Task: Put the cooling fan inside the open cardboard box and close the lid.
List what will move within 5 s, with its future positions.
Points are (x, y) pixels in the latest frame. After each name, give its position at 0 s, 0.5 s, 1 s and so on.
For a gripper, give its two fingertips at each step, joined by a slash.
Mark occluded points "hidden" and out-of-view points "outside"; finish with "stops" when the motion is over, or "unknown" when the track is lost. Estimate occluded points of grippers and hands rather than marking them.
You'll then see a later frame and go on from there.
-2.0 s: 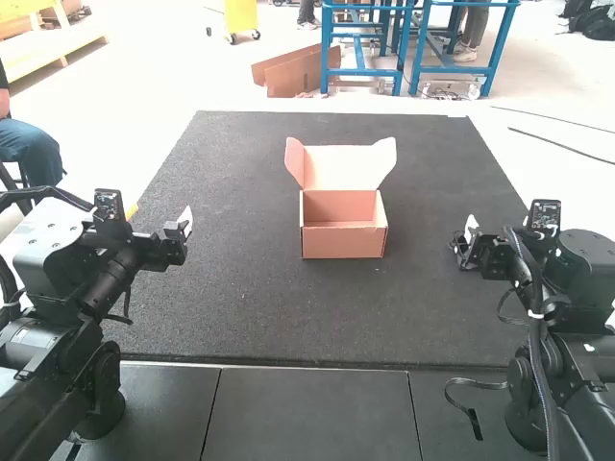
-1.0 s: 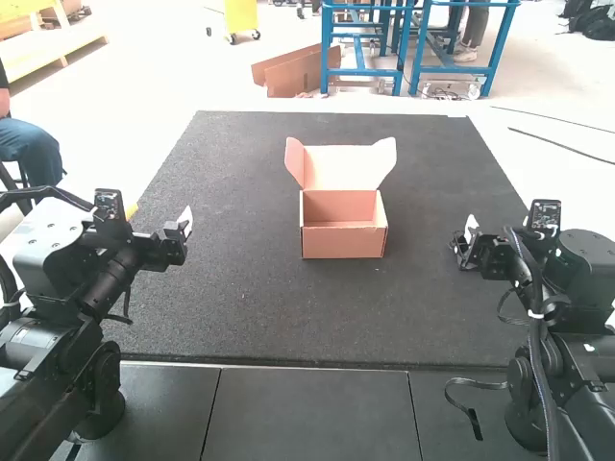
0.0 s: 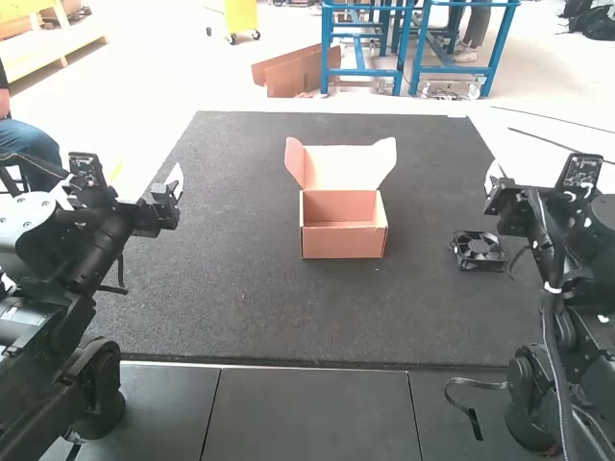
black cooling fan: (479, 251) (479, 251) (479, 251) (479, 251) (479, 251) (479, 251) (479, 251) (480, 251) (485, 252) (490, 254) (491, 251)
robot's left gripper: (122, 170)/(176, 172) (128, 136)/(182, 137) (131, 122)/(185, 120) (147, 158)/(199, 160) (150, 159)/(201, 162) (154, 163)/(204, 165) (157, 164)/(206, 167) (157, 164)/(206, 167) (157, 159)/(207, 162) stops
robot's right gripper: (496, 171)/(553, 174) (502, 143)/(561, 146) (506, 138)/(561, 137) (505, 184)/(559, 182) (500, 218)/(549, 214) (495, 237)/(541, 239) (502, 236)/(546, 241) (496, 237)/(537, 243) (497, 241)/(538, 247) (498, 251)/(538, 256) (516, 255)/(516, 255)

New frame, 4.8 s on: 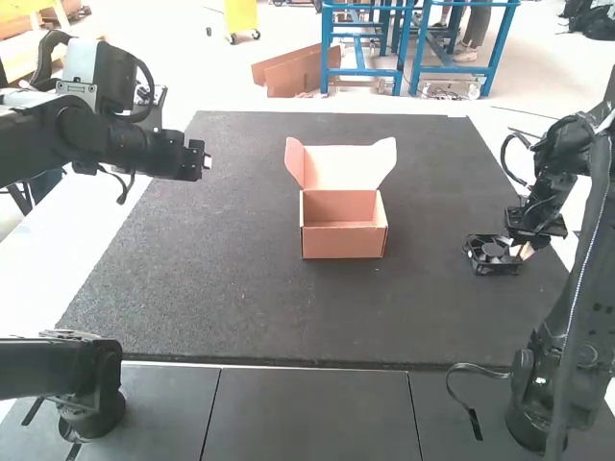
black cooling fan: (493, 255) (488, 246) (475, 183) (415, 176) (353, 180) (345, 191) (342, 203) (342, 212) (342, 221) (342, 227) (342, 227)
robot's left gripper: (157, 161)/(206, 164) (155, 157)/(205, 160) (157, 171)/(207, 175) (159, 175)/(207, 180) (157, 178)/(206, 183) (155, 174)/(204, 179) (154, 167)/(203, 172) (152, 157)/(202, 161) (159, 143)/(208, 146) (180, 152)/(225, 155) (207, 146)/(249, 149)
robot's right gripper: (514, 254)/(520, 255) (511, 243)/(511, 243) (515, 175)/(515, 175) (427, 174)/(427, 174) (379, 180)/(379, 180) (363, 186)/(363, 186) (363, 201)/(363, 201) (348, 200)/(366, 205) (340, 125)/(377, 139) (392, 119)/(430, 124) (386, 125)/(422, 131)

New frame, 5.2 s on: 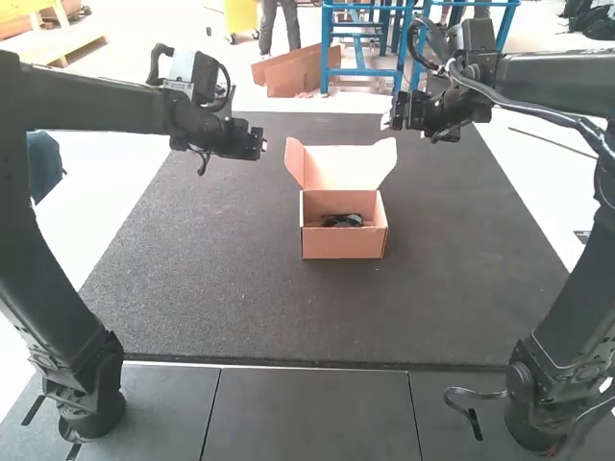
robot's left gripper: (221, 146)/(261, 148) (231, 145)/(270, 146) (238, 142)/(276, 142) (261, 144)/(299, 146) (248, 142)/(286, 144) (233, 122)/(274, 127) (237, 140)/(276, 148) (251, 141)/(289, 148) (256, 142)/(294, 148) stops
robot's right gripper: (385, 125)/(421, 131) (377, 128)/(412, 134) (373, 130)/(407, 138) (371, 139)/(404, 147) (371, 140)/(404, 148) (373, 140)/(406, 147) (375, 137)/(408, 145) (371, 139)/(402, 147) (373, 140)/(396, 145) (375, 143)/(391, 147) (380, 143)/(390, 146)

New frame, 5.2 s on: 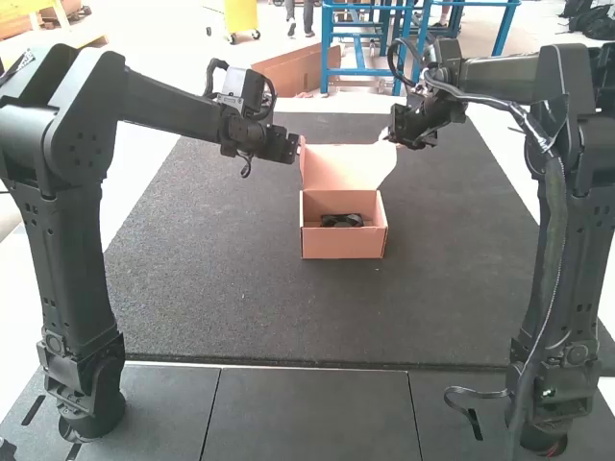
cardboard box with hinged lid: (344, 200) (344, 200) (344, 200) (344, 199) (344, 198) (343, 197) (343, 197) (342, 202) (342, 209) (342, 214) (343, 217)
robot's left gripper: (257, 144)/(294, 150) (257, 144)/(294, 150) (257, 145)/(294, 150) (258, 145)/(295, 151) (262, 149)/(299, 155) (258, 144)/(296, 151) (265, 148)/(304, 156) (260, 163)/(299, 172) (261, 172)/(299, 182) (247, 164)/(287, 176) (250, 131)/(291, 143)
robot's right gripper: (381, 142)/(391, 144) (383, 136)/(390, 137) (386, 137)/(386, 137) (388, 141)/(388, 141) (387, 146)/(387, 146) (382, 158)/(382, 158) (386, 175)/(386, 175) (383, 188)/(383, 188) (382, 205)/(382, 205) (385, 220)/(392, 219) (371, 189)/(408, 186)

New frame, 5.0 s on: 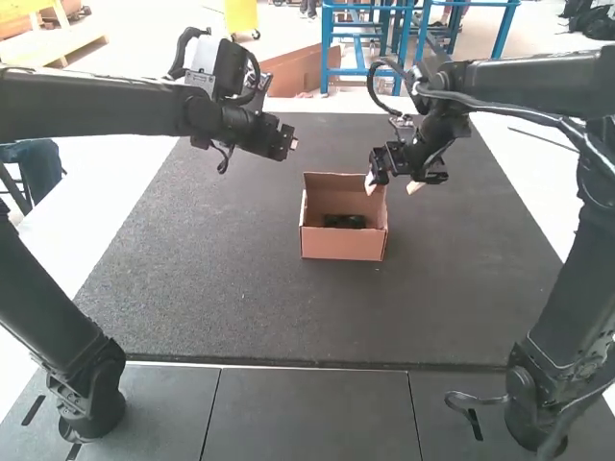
robot's left gripper: (250, 131)/(291, 143) (286, 136)/(325, 149) (292, 156)/(329, 170) (296, 180)/(331, 196) (297, 191)/(331, 207) (269, 46)/(315, 53) (237, 65)/(286, 69) (184, 108)/(235, 111) (145, 155)/(198, 155) (146, 180)/(197, 181) (148, 197)/(200, 199)
robot's right gripper: (371, 189)/(408, 186) (417, 149)/(459, 147) (438, 153)/(483, 154) (436, 150)/(480, 154) (436, 158)/(480, 163) (437, 114)/(481, 118) (446, 113)/(492, 115) (464, 136)/(517, 133) (487, 148)/(546, 145) (481, 172)/(539, 170) (473, 206)/(527, 204)

